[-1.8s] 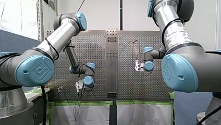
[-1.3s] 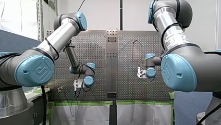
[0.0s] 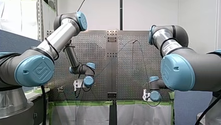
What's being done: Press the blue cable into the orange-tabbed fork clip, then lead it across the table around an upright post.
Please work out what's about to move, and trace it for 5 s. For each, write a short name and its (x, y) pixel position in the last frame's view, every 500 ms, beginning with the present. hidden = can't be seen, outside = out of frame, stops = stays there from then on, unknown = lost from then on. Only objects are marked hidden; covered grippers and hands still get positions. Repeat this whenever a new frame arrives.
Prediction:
blue cable: (111, 61) (114, 58) (116, 57) (116, 56) (117, 58) (117, 59) (117, 59) (116, 58) (116, 58) (116, 57) (115, 56)
robot's left gripper: (88, 85) (88, 85) (88, 85) (88, 85) (90, 85) (93, 83) (96, 81) (98, 73) (101, 66) (107, 62) (111, 56)
robot's right gripper: (157, 98) (162, 103) (165, 105) (164, 106) (163, 106) stops

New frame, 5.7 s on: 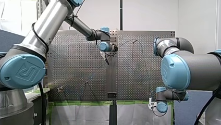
blue cable: (115, 55) (114, 54) (113, 53) (113, 53) (113, 53) (112, 54) (112, 53) (113, 52) stops
robot's left gripper: (116, 48) (120, 44) (122, 39) (125, 37) (128, 36) (125, 40) (126, 41) (129, 35) (131, 28) (132, 32) (128, 36)

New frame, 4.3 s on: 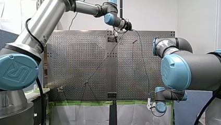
blue cable: (114, 48) (114, 50) (113, 51) (113, 51) (111, 52) (109, 58) (107, 74) (106, 91) (104, 105) (103, 99) (103, 92)
robot's left gripper: (132, 27) (129, 35) (128, 36) (126, 37) (123, 38) (120, 44) (117, 50) (119, 50) stops
robot's right gripper: (160, 107) (160, 107) (160, 107) (160, 107) (160, 107) (159, 105) (158, 96) (156, 86) (153, 70) (151, 57) (151, 45)

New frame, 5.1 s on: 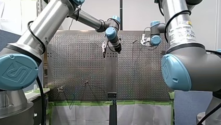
blue cable: (103, 90) (104, 87) (104, 87) (105, 90) (105, 90) (105, 91) (104, 91) (104, 91) (103, 91) (103, 90) (100, 84)
robot's left gripper: (119, 50) (120, 50) (121, 49) (125, 44) (129, 42) (132, 38) (135, 35) (135, 34) (133, 32) (131, 35) (128, 34)
robot's right gripper: (151, 43) (154, 35) (154, 27) (154, 25) (153, 27) (150, 27) (148, 27) (145, 26) (144, 26) (144, 26) (145, 30)

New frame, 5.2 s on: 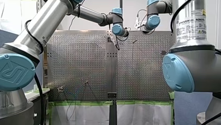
blue cable: (98, 80) (96, 78) (93, 77) (92, 76) (92, 78) (92, 78) (93, 76) (99, 80) (106, 86) (113, 88) (116, 87)
robot's left gripper: (127, 34) (128, 32) (127, 34) (126, 36) (126, 43) (125, 46) (125, 47) stops
robot's right gripper: (145, 30) (147, 32) (149, 34) (151, 36) (150, 40) (149, 46) (150, 54) (151, 67) (153, 77) (154, 82) (158, 89)

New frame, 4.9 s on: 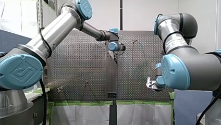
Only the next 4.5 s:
blue cable: (115, 87) (117, 84) (118, 83) (119, 83) (121, 83) (122, 81) (123, 80) stops
robot's left gripper: (124, 47) (124, 48) (123, 50) (124, 49) (126, 50) (124, 49) (126, 44) (129, 40) (127, 41) (126, 41)

